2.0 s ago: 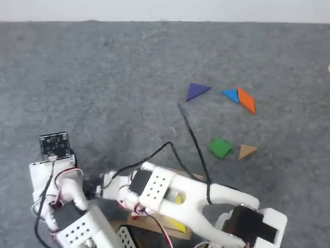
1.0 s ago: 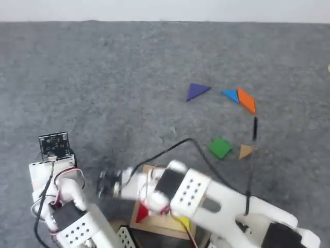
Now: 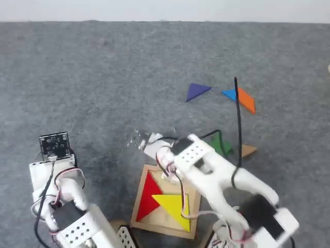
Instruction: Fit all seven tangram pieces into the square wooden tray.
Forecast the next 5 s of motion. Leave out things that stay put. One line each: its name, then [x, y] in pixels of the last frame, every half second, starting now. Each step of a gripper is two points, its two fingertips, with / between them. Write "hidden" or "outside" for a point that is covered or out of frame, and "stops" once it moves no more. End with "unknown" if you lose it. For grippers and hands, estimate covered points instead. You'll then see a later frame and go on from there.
square wooden tray: [168, 200] [181, 154] [183, 151] [180, 156] [176, 160] stops
large red triangle: [150, 197] [166, 145] [167, 143] [164, 147] [161, 152] stops
large yellow triangle: [176, 207] [187, 160] [190, 157] [184, 162] [177, 169] [176, 169] [176, 169] [170, 172] stops
green square: [220, 148] hidden hidden hidden [230, 139] [230, 139] [230, 139] [230, 139] [230, 139] hidden hidden
right gripper: [178, 174]/[182, 169] [201, 132]/[206, 129] [199, 132]/[204, 128] [184, 142]/[189, 138] [173, 153]/[178, 149] [176, 151]/[180, 146] [182, 146]/[187, 142] [171, 161]/[175, 157] [182, 142]/[187, 137] [192, 132]/[197, 128] [188, 135]/[192, 131]

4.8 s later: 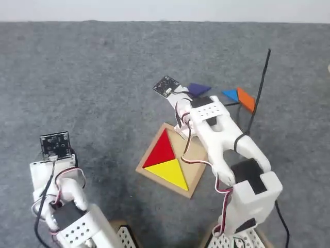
square wooden tray: [176, 160] [176, 160] [177, 160] [177, 146] [179, 128] [180, 133] [181, 139] [182, 142] stops
large red triangle: [161, 152] [161, 152] [162, 151] [168, 135] [178, 112] [179, 117] [181, 123] [183, 126] stops
large yellow triangle: [170, 173] [170, 173] [170, 173] [167, 154] [162, 128] [164, 133] [165, 138] [166, 141] stops
orange parallelogram: [246, 100] [246, 100] [246, 100] [246, 100] [246, 100] [246, 100] [246, 100] [246, 100] [247, 103] [249, 108] [254, 110]
left gripper: [68, 152]/[73, 151] [68, 152]/[73, 151] [68, 152]/[73, 151] [68, 152]/[73, 151] [70, 153]/[75, 152] [74, 154]/[80, 154] [79, 156]/[84, 156] [81, 157]/[87, 157] stops
right gripper: [191, 130]/[196, 127] [182, 142]/[187, 138] [188, 135]/[192, 130] [196, 123]/[201, 120] [212, 111]/[218, 110] [225, 107]/[231, 106] [237, 103]/[243, 103] [247, 99]/[253, 98] [249, 102]/[256, 99] [251, 108]/[258, 105] [260, 101]/[266, 98]

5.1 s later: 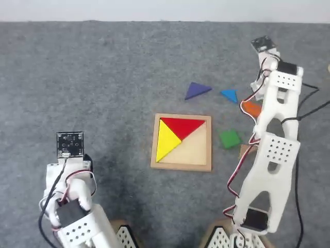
orange parallelogram: [255, 110] [255, 110] [250, 109] [249, 109] [248, 110] [247, 111] hidden hidden hidden [237, 116] [213, 133]
right gripper: [261, 99]/[268, 96] [268, 116]/[274, 112] [256, 115]/[263, 111] [252, 113]/[260, 109] [247, 112]/[256, 107] [242, 111]/[254, 104] [240, 112]/[254, 104] [242, 115]/[255, 107] [240, 114]/[252, 108] [230, 115]/[242, 111] [207, 132]/[219, 129]

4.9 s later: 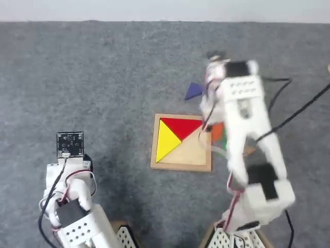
orange parallelogram: [218, 130] [197, 146] [201, 140] [201, 141] [200, 139] [200, 136] stops
right gripper: [211, 129]/[223, 126] [191, 143]/[204, 141] [195, 139]/[208, 137] [195, 139]/[207, 137] [197, 138]/[207, 136] [208, 131]/[218, 130] [235, 131]/[245, 128] [235, 146]/[247, 140] [223, 146]/[238, 135] [227, 146]/[239, 135] [228, 142]/[239, 131]

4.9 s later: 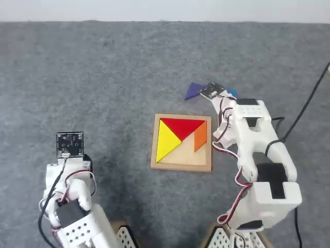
right gripper: [227, 143]/[239, 132] [228, 138]/[240, 127] [227, 135]/[239, 125] [225, 135]/[238, 125] [223, 135]/[236, 125] [205, 144]/[218, 134] [177, 159]/[189, 148] [181, 154]/[193, 143] [185, 149]/[197, 139] [189, 144]/[201, 135] [241, 132]/[253, 127]

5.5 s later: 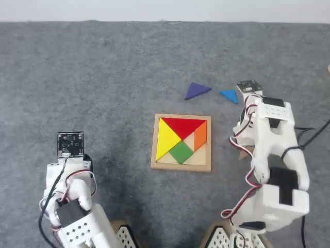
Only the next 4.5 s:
small brown triangle: [246, 151] [245, 156] [244, 159] hidden hidden [247, 127] [248, 127] [248, 127] hidden hidden
right gripper: [244, 145]/[255, 145] [243, 148]/[254, 148] [246, 148]/[256, 149] [235, 165]/[245, 165] [242, 156]/[251, 157] [246, 130]/[255, 130] [243, 126]/[253, 127] [243, 126]/[253, 126] [248, 131]/[258, 131] [252, 134]/[261, 135]

